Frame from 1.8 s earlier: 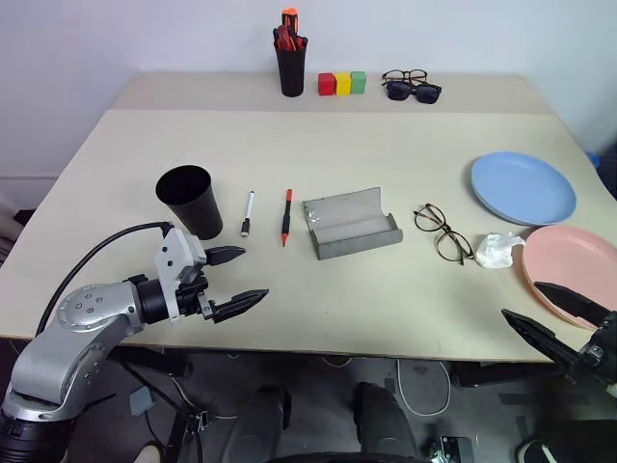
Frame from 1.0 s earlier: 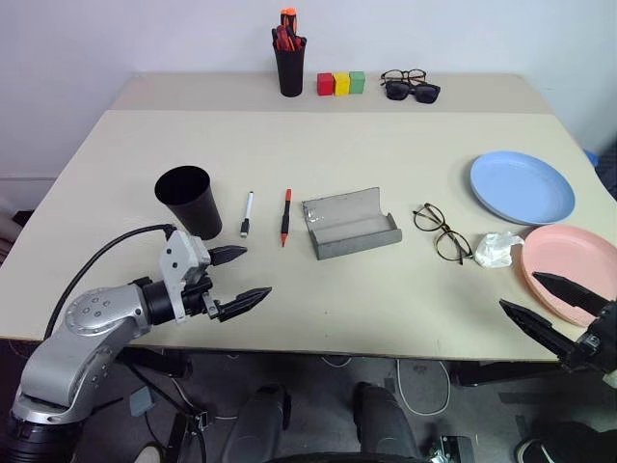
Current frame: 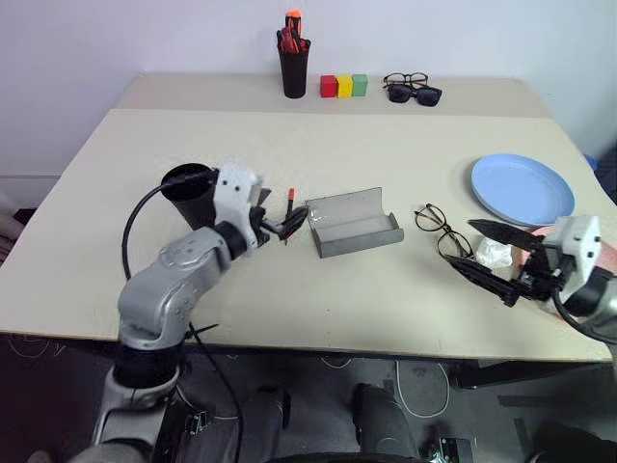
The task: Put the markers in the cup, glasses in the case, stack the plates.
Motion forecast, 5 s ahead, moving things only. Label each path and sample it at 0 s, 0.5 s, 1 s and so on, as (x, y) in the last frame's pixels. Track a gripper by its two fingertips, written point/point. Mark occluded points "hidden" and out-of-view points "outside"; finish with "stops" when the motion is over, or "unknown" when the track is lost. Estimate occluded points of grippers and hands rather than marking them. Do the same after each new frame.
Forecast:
red and black marker: (286, 217) (286, 217) (286, 217) (283, 213) (265, 121) (226, 84) (180, 118) (177, 124) (179, 124) (182, 152) (184, 179)
left gripper: (271, 189)/(309, 206) (264, 194)/(305, 195) (269, 213)/(300, 215) (280, 218)/(286, 218) (262, 131)/(268, 131) (224, 95)/(230, 95) (178, 124)/(185, 124) (174, 128)/(181, 128) (175, 128)/(183, 128) (196, 163)/(218, 166) (217, 197)/(254, 203)
right gripper: (443, 255)/(467, 221) (418, 230)/(439, 193) (420, 227)/(442, 191) (431, 227)/(456, 192) (423, 225)/(447, 193) (415, 222)/(439, 190) (410, 217)/(433, 185) (407, 218)/(429, 186) (399, 231)/(414, 192) (400, 233)/(415, 195) (401, 235)/(417, 198)

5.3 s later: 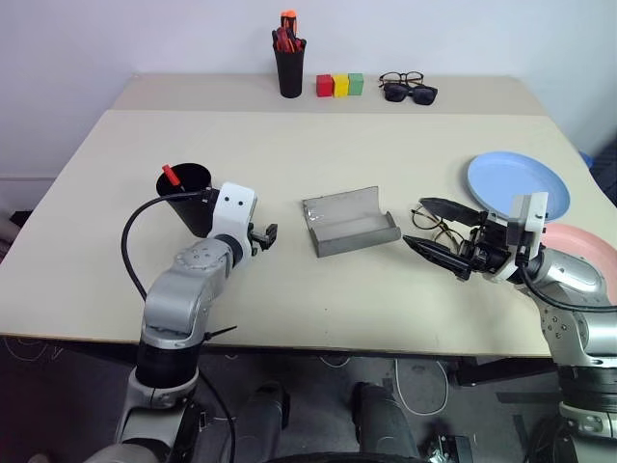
white marker: hidden (248, 213) (248, 213) hidden hidden (270, 214) (270, 214) (272, 214) (279, 215) stops
left gripper: (229, 218)/(275, 226) (226, 213)/(265, 214) (230, 213)/(261, 214) (239, 217)/(246, 217) (251, 212)/(258, 213) (261, 207)/(269, 207) (250, 209)/(287, 210) (259, 211)/(278, 211) (273, 205)/(281, 205) (281, 196)/(296, 198) (272, 211)/(300, 213)
right gripper: (402, 236)/(418, 200) (404, 235)/(422, 199) (409, 234)/(431, 200) (415, 232)/(439, 198) (417, 231)/(441, 197) (418, 228)/(441, 195) (419, 231)/(443, 198) (424, 236)/(449, 204) stops

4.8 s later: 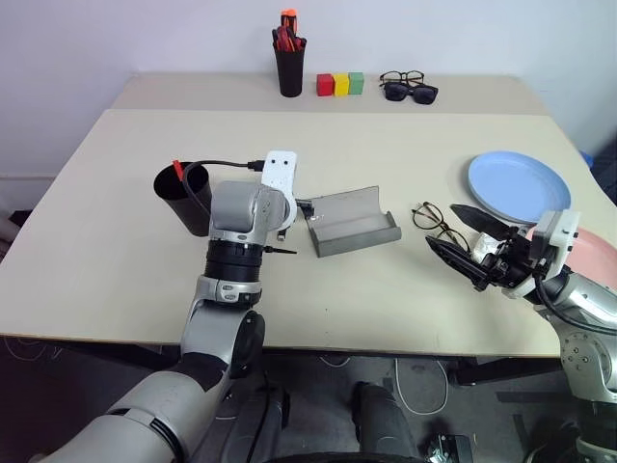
white marker: (284, 216) (282, 216) (300, 203) (221, 100) (180, 112) hidden hidden hidden hidden hidden hidden
grey glasses case: (351, 224) (351, 224) (353, 221) (354, 220) (354, 220) (354, 220) (354, 220) (354, 220) (357, 216) (355, 241) (370, 255)
left gripper: (270, 206)/(308, 209) (276, 217)/(288, 217) (295, 207)/(303, 207) (216, 106)/(227, 106) (176, 115)/(186, 115) (154, 148)/(187, 148) (296, 183)/(335, 206) (344, 207)/(354, 239) (346, 226)/(351, 243) (338, 256)/(340, 273) (352, 265)/(355, 283)
right gripper: (425, 236)/(449, 205) (426, 240)/(452, 211) (428, 235)/(454, 206) (421, 225)/(447, 194) (412, 227)/(435, 194) (408, 230)/(428, 196) (430, 247)/(451, 217) (461, 284)/(488, 255) (467, 290)/(497, 262) (469, 288)/(500, 262) (466, 284)/(497, 259)

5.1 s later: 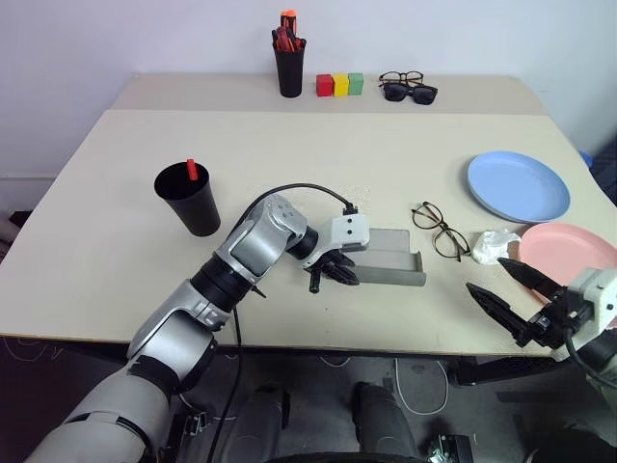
grey glasses case: (374, 257) (371, 258) (369, 258) (366, 257) (365, 257) (363, 257) (363, 257) (363, 257) (368, 267) (374, 276) (377, 277)
round-framed glasses: (443, 232) (443, 232) (440, 231) (436, 229) (431, 229) (427, 229) (429, 216) (373, 228) (373, 257) (377, 259) (379, 259)
pink plate: (579, 276) (579, 276) (576, 273) (571, 270) (569, 269) (567, 268) (567, 268) (567, 268) (567, 268) (571, 271) (578, 274)
left gripper: (356, 265)/(360, 284) (359, 264)/(361, 303) (353, 250)/(357, 296) (332, 247)/(337, 299) (327, 247)/(335, 297) (321, 247)/(334, 296) (315, 246)/(329, 295) (273, 245)/(286, 295) (270, 249)/(282, 300) (295, 235)/(303, 269) (336, 211)/(338, 218)
right gripper: (466, 283)/(496, 258) (462, 273)/(492, 249) (450, 253)/(475, 232) (437, 234)/(454, 219) (426, 233)/(436, 222) (415, 231)/(419, 226) (416, 219)/(419, 214) (361, 233)/(362, 227) (368, 278)/(371, 249) (386, 301)/(394, 256) (415, 315)/(436, 272)

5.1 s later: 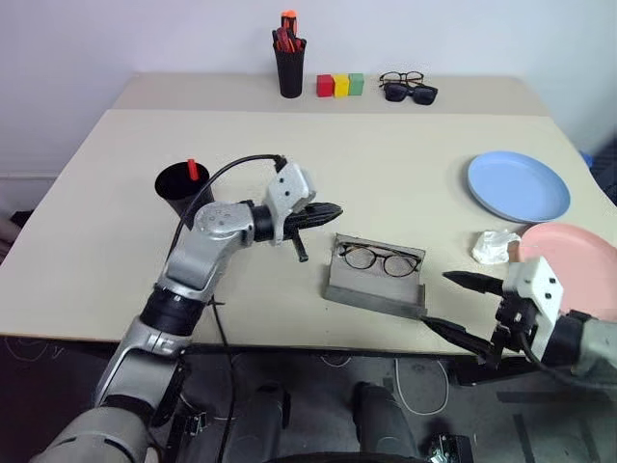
round-framed glasses: (380, 259) (380, 259) (379, 259) (377, 259) (376, 259) (375, 259) (373, 258) (370, 257) (374, 259) (371, 273) (373, 289)
left gripper: (341, 207)/(342, 211) (364, 215)/(365, 219) (349, 227)/(350, 245) (319, 235)/(322, 274) (296, 245)/(301, 296) (288, 246)/(298, 294) (288, 242)/(299, 290) (287, 244)/(298, 292) (287, 247)/(298, 295) stops
right gripper: (419, 317)/(442, 274) (408, 339)/(435, 298) (402, 325)/(425, 285) (392, 302)/(410, 261) (379, 282)/(391, 242) (372, 276)/(378, 242) (373, 271)/(375, 250) (367, 263)/(368, 256) (371, 262)/(373, 256) (369, 274)/(371, 268) (373, 291)/(373, 272)

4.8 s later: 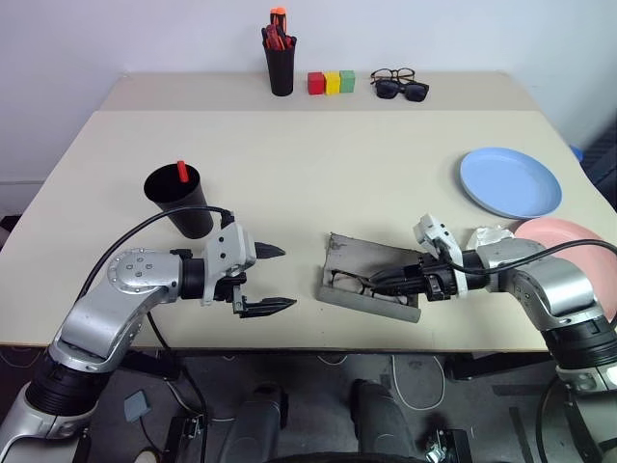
grey glasses case: (372, 277) (376, 280) (376, 280) (376, 280) (379, 284) (381, 299) (380, 309) (380, 311) (380, 311) (377, 309) (375, 309)
round-framed glasses: (371, 287) (376, 293) (379, 293) (378, 293) (381, 298) hidden hidden hidden hidden hidden hidden
pink plate: (570, 270) (578, 275) (578, 275) (578, 275) (578, 275) (578, 275) (578, 275) (577, 273) (576, 271) (582, 218) (573, 172)
left gripper: (286, 253)/(298, 301) (291, 248)/(302, 293) (321, 234)/(323, 245) (355, 228)/(356, 231) (359, 238)/(358, 242) (345, 269)/(343, 274) (364, 253)/(363, 258) (376, 252)/(365, 295) (380, 256)/(369, 310) (382, 255)/(374, 312) (381, 251)/(375, 310)
right gripper: (369, 289)/(368, 280) (382, 293)/(384, 258) (420, 349)/(439, 303) (452, 369)/(486, 328) (463, 372)/(500, 331) (461, 362)/(500, 323) (485, 320)/(532, 294) (502, 299)/(549, 284) (508, 282)/(532, 274) (522, 232)/(536, 226) (518, 190)/(528, 184)

